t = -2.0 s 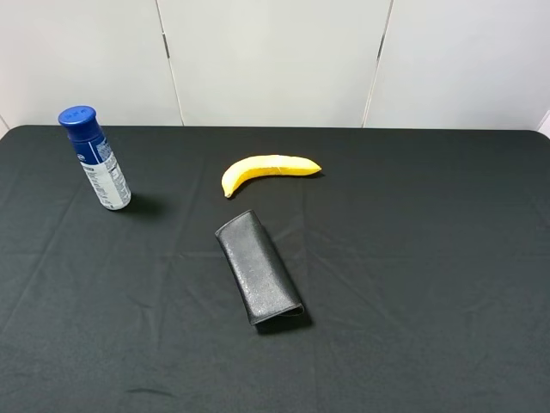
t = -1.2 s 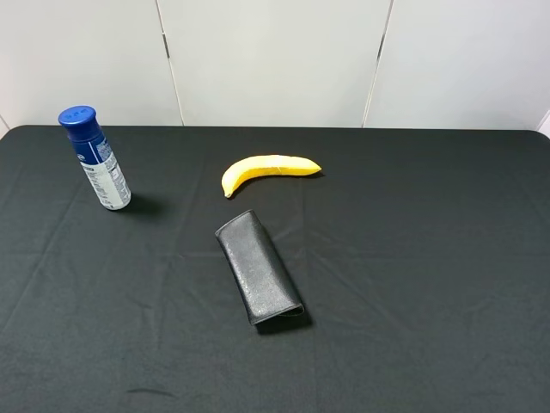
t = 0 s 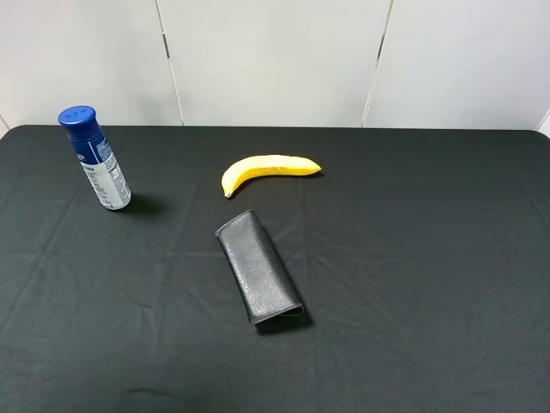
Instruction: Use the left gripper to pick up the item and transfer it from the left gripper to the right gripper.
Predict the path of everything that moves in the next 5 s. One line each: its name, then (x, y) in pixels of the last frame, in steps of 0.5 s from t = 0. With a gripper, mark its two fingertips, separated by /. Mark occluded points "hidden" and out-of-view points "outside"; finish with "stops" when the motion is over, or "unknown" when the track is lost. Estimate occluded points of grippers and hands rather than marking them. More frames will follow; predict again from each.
blue and white bottle: (96, 159) (96, 159) (96, 159) (96, 159) (95, 159) (87, 156) (85, 130) (133, 90) (228, 110) (327, 155) (357, 160)
left gripper: outside outside (7, 112)/(70, 109) (28, 141)/(96, 140) (53, 152)/(103, 152) (53, 147)/(96, 146) (55, 121)/(93, 117) (101, 84)/(136, 68) (192, 99)/(227, 87) (289, 141)/(326, 131) (317, 146)/(355, 136)
right gripper: outside outside outside outside outside outside outside outside outside (445, 216)/(450, 204) (382, 214)/(394, 190)

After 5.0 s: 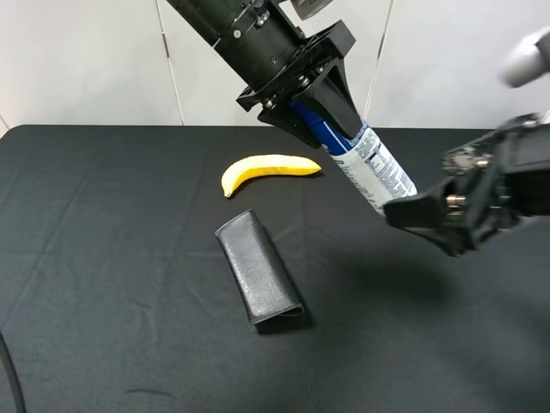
blue and white bottle: (357, 160) (357, 160) (359, 157) (362, 155) (365, 153) (367, 152) (368, 152) (368, 152) (369, 152) (369, 152) (376, 169)
left gripper: (317, 146)/(355, 136) (317, 146)/(355, 136) (319, 145)/(357, 134) (306, 134)/(347, 124) (256, 100)/(307, 93) (205, 66)/(268, 61) outside outside outside outside outside
right gripper: (386, 214)/(397, 191) (343, 207)/(365, 176) (347, 199)/(367, 175) (350, 194)/(368, 175) (352, 196)/(370, 177) (353, 198)/(371, 178) (353, 198)/(371, 178) (353, 198)/(371, 178) (353, 198)/(371, 178) (353, 198)/(371, 178) (360, 212)/(381, 192)

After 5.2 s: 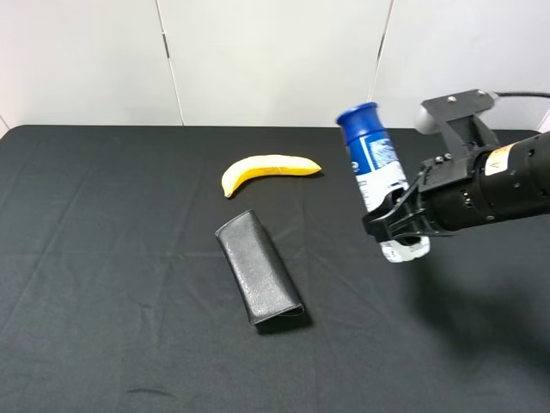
blue and white bottle: (382, 183) (416, 212) (391, 212) (382, 232) stops
right gripper: (365, 225)/(388, 205) (401, 244)/(427, 224) (383, 244)/(412, 225) (378, 265)/(407, 248) (381, 248)/(411, 231) (384, 224)/(415, 209) (426, 205)/(447, 190) (507, 229)/(513, 209) (548, 265)/(548, 241) outside outside

